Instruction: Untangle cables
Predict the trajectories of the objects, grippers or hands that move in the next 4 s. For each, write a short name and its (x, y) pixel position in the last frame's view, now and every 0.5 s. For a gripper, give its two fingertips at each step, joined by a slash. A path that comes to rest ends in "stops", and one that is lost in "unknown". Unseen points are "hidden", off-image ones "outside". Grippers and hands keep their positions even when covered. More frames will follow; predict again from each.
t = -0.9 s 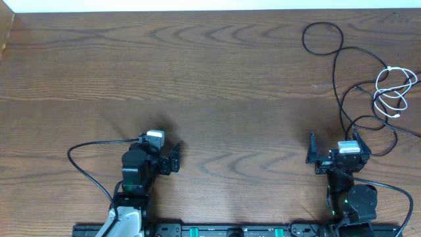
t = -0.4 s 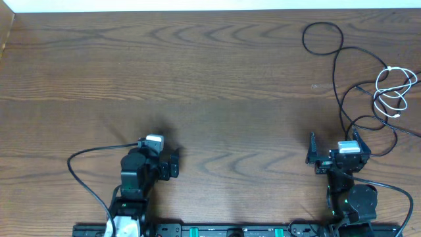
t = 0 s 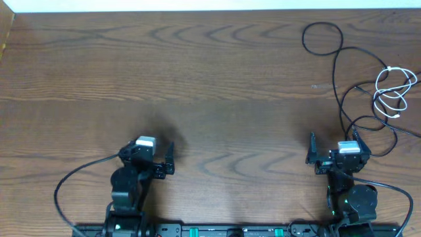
robot's left gripper: (141, 139)/(172, 144) (136, 133)/(169, 139) stops

